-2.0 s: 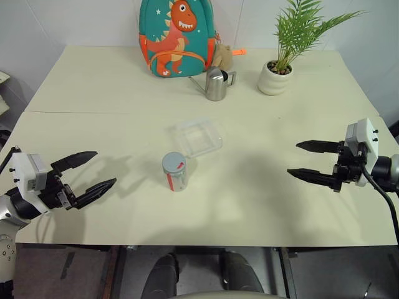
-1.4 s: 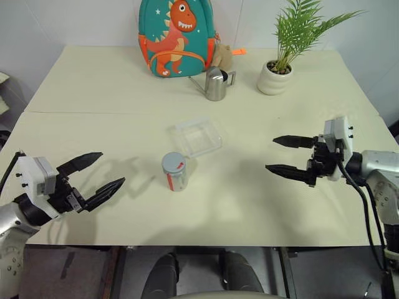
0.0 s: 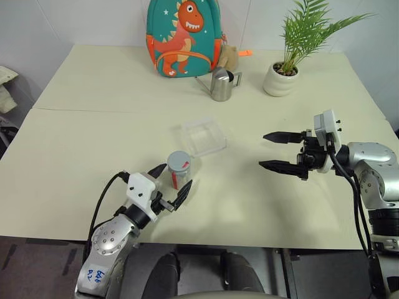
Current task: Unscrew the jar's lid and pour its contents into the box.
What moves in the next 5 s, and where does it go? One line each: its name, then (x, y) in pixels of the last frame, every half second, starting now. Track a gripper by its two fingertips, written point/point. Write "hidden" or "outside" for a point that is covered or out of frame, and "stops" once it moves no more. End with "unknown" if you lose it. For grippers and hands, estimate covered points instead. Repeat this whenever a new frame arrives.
silver jar with red stripe: (180, 173) (183, 173) (186, 170) (185, 163) (186, 157) (186, 150) (185, 148) (185, 148) (186, 150) (187, 154) (186, 157)
grey lid with red arrow: (179, 162) (181, 163) (186, 160) (184, 152) (185, 142) (185, 134) (184, 131) (184, 131) (184, 133) (187, 139) (186, 142)
left gripper: (167, 164)/(192, 180) (176, 162)/(197, 176) (181, 162)/(194, 173) (181, 155)/(191, 167) (183, 147)/(191, 161) (186, 140)/(191, 155) (184, 138)/(189, 154) (183, 138)/(189, 154) (184, 139)/(189, 156) (187, 142)/(191, 161) (186, 144)/(189, 164)
right gripper: (262, 137)/(259, 163) (262, 137)/(259, 164) (265, 132)/(259, 159) (241, 121)/(228, 148) (217, 112)/(197, 138) (197, 106)/(171, 130) (192, 110)/(168, 136) (186, 115)/(169, 137) (183, 118)/(170, 140) (183, 121)/(175, 150) (182, 122)/(178, 158)

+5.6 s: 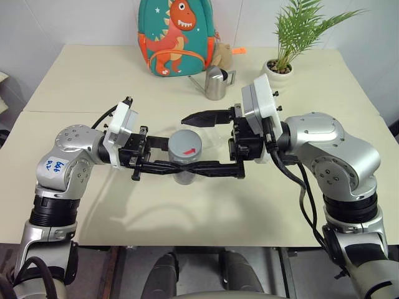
grey lid with red arrow: (185, 145) (186, 146) (188, 145) (187, 143) (183, 139) (182, 139) (184, 137) (186, 141) stops
left gripper: (186, 146)/(187, 168) (187, 147)/(188, 169) (188, 147)/(189, 169) (186, 145)/(189, 167) (184, 142)/(188, 162) (184, 141)/(187, 162) (185, 140)/(189, 160) (186, 144)/(190, 165) stops
right gripper: (181, 122)/(181, 168) (179, 120)/(175, 162) (176, 120)/(168, 160) (181, 119)/(171, 157) (200, 116)/(189, 152) (218, 110)/(205, 144) (190, 106)/(178, 142) (171, 116)/(161, 153) (175, 115)/(166, 153) (192, 118)/(182, 155) (212, 114)/(201, 148)

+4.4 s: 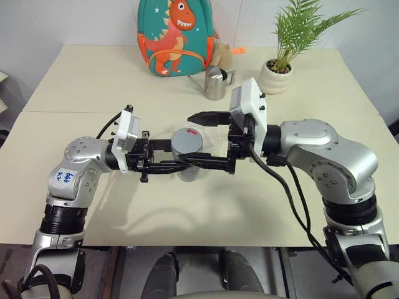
right gripper: (187, 119)/(178, 156) (209, 114)/(199, 148) (221, 113)/(208, 146) (185, 110)/(173, 146) (178, 117)/(165, 153) (187, 120)/(175, 156) (197, 122)/(186, 157) (206, 123)/(195, 158) (202, 124)/(192, 160) (195, 123)/(184, 160) (189, 122)/(178, 159)

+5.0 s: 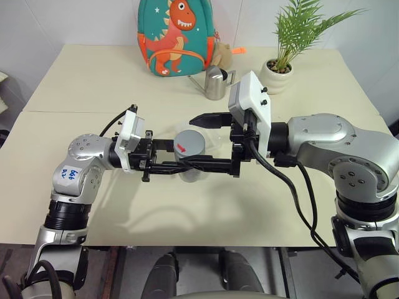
silver jar with red stripe: (190, 159) (190, 159) (190, 159) (190, 159) (190, 159) (190, 158) (190, 161) (188, 172) (173, 152) (148, 117) (141, 92)
grey lid with red arrow: (190, 144) (190, 144) (190, 144) (190, 144) (190, 144) (190, 143) (194, 134) (209, 94) (228, 106) (250, 139) (264, 159)
left gripper: (190, 147)/(193, 167) (190, 147)/(193, 167) (190, 147)/(193, 167) (190, 147)/(193, 167) (190, 147)/(194, 167) (190, 146)/(194, 166) (190, 148)/(194, 169) (188, 161)/(191, 180) (173, 142)/(178, 158) (147, 108)/(155, 122) (140, 84)/(149, 97)
right gripper: (189, 122)/(178, 159) (186, 127)/(178, 158) (186, 129)/(178, 158) (186, 130)/(179, 158) (186, 130)/(180, 157) (187, 129)/(180, 156) (190, 120)/(185, 149) (206, 78)/(198, 111) (226, 93)/(217, 119) (251, 130)/(240, 147) (272, 149)/(254, 165)

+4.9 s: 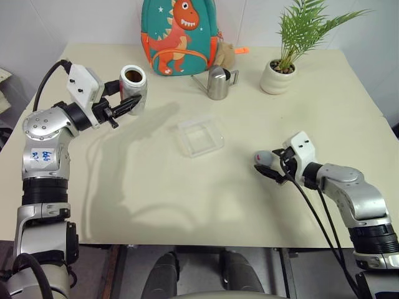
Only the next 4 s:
silver jar with red stripe: (133, 90) (170, 98) (196, 99) (203, 87) (182, 84) (156, 107) (143, 123) stops
left gripper: (132, 82)/(142, 96) (171, 92)/(178, 100) (197, 96)/(204, 100) (205, 88)/(210, 90) (180, 82)/(187, 79) (151, 102)/(162, 105) (137, 116)/(156, 127) (127, 125)/(151, 138) (123, 126)/(147, 139)
right gripper: (272, 151)/(254, 166) (272, 139)/(255, 160) (271, 135)/(256, 161) (274, 134)/(260, 162) (271, 133)/(258, 162) (265, 128)/(257, 157) (262, 125)/(256, 154) stops

